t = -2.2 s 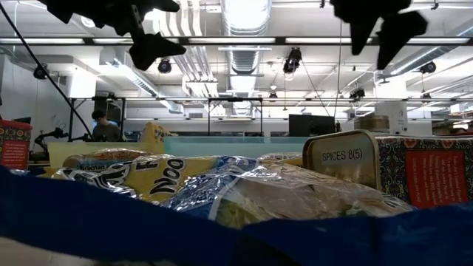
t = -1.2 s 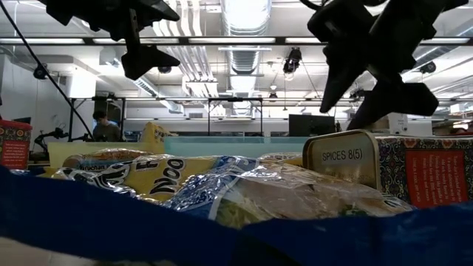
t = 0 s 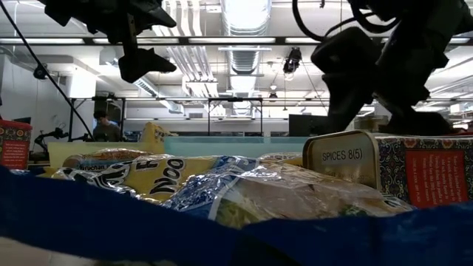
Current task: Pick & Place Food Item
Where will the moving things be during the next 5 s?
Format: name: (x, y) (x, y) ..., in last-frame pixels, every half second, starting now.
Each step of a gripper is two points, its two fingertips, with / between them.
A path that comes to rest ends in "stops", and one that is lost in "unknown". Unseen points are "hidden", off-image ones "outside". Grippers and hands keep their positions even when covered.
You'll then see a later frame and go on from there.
yellow noodle bag: (318, 167) (318, 166) (318, 161) (321, 146) (326, 117) (323, 39) (299, 4) (278, 2) (261, 1) (241, 1) (220, 1)
robot's left gripper: (175, 69)/(175, 27) (175, 70)/(174, 28) (175, 70)/(174, 28) (175, 70)/(174, 28) (183, 62)/(184, 20) (198, 32)/outside (210, 17)/outside outside outside outside outside
robot's right gripper: (327, 146)/(366, 174) (326, 157)/(354, 177) (339, 167)/(340, 167) (329, 128)/(329, 128) (334, 86)/(334, 86) (311, 1)/(311, 1) outside outside outside outside outside

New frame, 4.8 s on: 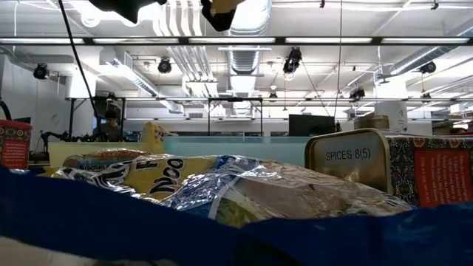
yellow noodle bag: (228, 1) (209, 1) (193, 1) (194, 1) (185, 19) (163, 51) (140, 89) (139, 116) (143, 138) (145, 146) (144, 145)
robot's left gripper: outside outside outside outside (213, 16)/outside (161, 54)/(165, 48) (141, 85)/(148, 83) (142, 109)/(149, 110) (149, 127)/(157, 129) (143, 142)/(150, 144) (144, 144)/(161, 145)
robot's right gripper: outside outside outside outside outside (278, 59)/(288, 76) (302, 118)/(309, 130) (301, 128)/(307, 140) (294, 116)/(300, 131) stops

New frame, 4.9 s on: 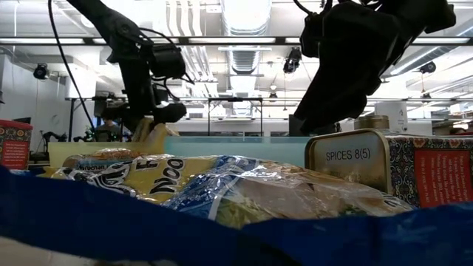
spice jar with round metal lid: (78, 166) (78, 166) (78, 166) (78, 166) (78, 166) (78, 166) (78, 166) (78, 166) (76, 166) (64, 166) (45, 166)
robot's left gripper: (146, 143)/(159, 144) (141, 144)/(162, 146) (142, 122)/(161, 124) (141, 110)/(149, 105) (143, 87)/(142, 85) (148, 90)/(146, 82) (155, 116)/(148, 121) (155, 141)/(148, 155) (155, 151)/(148, 166) (150, 159)/(146, 174) (146, 164)/(146, 165)

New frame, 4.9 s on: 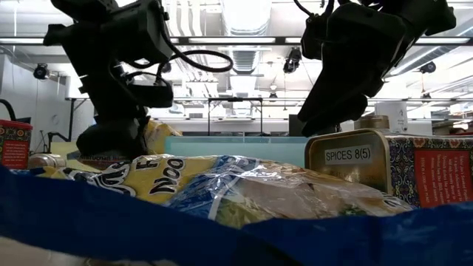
Maruchan ramen packet: (115, 164) (117, 149) (129, 107) (135, 89) (135, 107) (132, 121) (129, 133) (126, 144) (126, 151) hidden hidden
spice jar with round metal lid: (47, 166) (38, 166) (46, 166) (60, 166) (78, 166) (87, 166) (93, 166) (99, 166) (88, 166) (82, 166) (83, 166)
robot's left gripper: (148, 165)/(147, 166) (150, 146)/(150, 146) (155, 96)/(155, 96) (153, 64)/(154, 63) (155, 93)/(155, 93) (150, 119)/(150, 119) (142, 136)/(142, 136) (140, 141)/(144, 141) (137, 140)/(151, 139) (137, 125)/(150, 121) (96, 123)/(97, 116)

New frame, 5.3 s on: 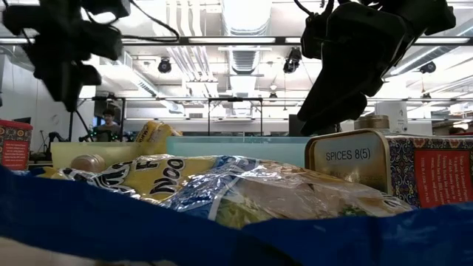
red smoked paprika tin: (9, 149) (9, 149) (9, 149) (9, 149) (9, 149) (9, 149) (11, 144) (32, 118) (85, 85) (137, 51) (166, 35)
robot's left gripper: (73, 112)/(60, 103) (36, 109)/(8, 100) (37, 109)/(10, 99) (41, 109)/(13, 100) (32, 127)/outside (30, 138)/outside (9, 147)/outside (57, 112)/(33, 99) (125, 85)/(108, 66) (174, 41)/(159, 17) (176, 38)/(162, 12)
robot's right gripper: (300, 119)/(303, 134) (300, 119)/(303, 134) (300, 119)/(303, 134) (300, 119)/(303, 134) (300, 119)/(303, 134) (300, 119)/(303, 134) (297, 116)/(300, 132) (276, 85)/(278, 108) (245, 4)/(243, 42) (197, 11)/(205, 47) (187, 18)/(201, 48)

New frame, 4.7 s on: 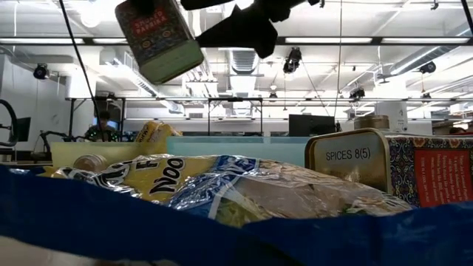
red smoked paprika tin: (158, 38) (171, 34) (178, 22) (181, 23) (186, 29) (201, 17) hidden hidden hidden hidden hidden
robot's left gripper: (170, 41)/(155, 17) (178, 36)/(164, 10) (184, 22)/outside (186, 20)/outside (197, 22)/outside outside outside outside outside outside outside
robot's right gripper: (186, 8)/(197, 43) (189, 23)/(203, 52) (188, 21)/(201, 49) (191, 25)/(199, 45) (192, 30)/(202, 50) (199, 13)/(209, 34) outside outside outside outside outside

